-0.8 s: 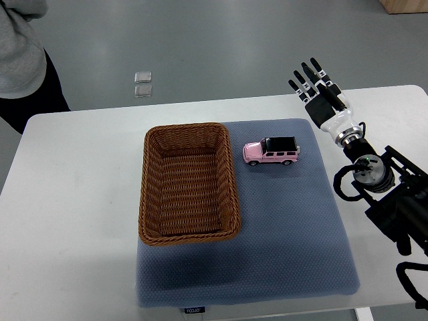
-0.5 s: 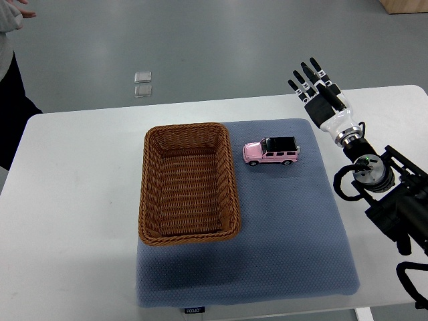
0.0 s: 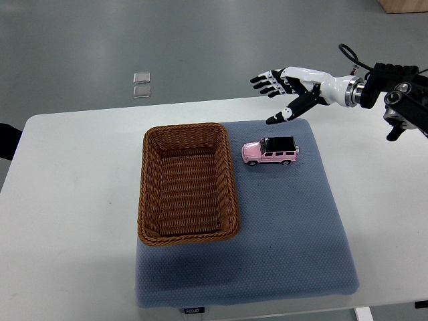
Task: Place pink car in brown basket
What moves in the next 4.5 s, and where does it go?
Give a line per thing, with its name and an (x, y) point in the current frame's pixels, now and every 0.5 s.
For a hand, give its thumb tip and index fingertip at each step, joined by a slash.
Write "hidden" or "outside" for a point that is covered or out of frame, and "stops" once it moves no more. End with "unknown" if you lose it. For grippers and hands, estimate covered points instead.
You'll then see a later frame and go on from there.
pink toy car: (271, 151) (271, 151) (271, 151) (272, 145) (269, 130) (239, 113) (177, 152) (190, 173) (192, 172) (195, 172)
five-fingered robot hand: (267, 122)/(251, 81) (286, 151)/(255, 120) (284, 162)/(259, 130) (286, 158)/(264, 129) (287, 140)/(265, 115) (262, 120)/(235, 94) (198, 157)/(169, 132) (214, 163)/(184, 136) (264, 119)/(246, 92) (315, 76)/(308, 48)

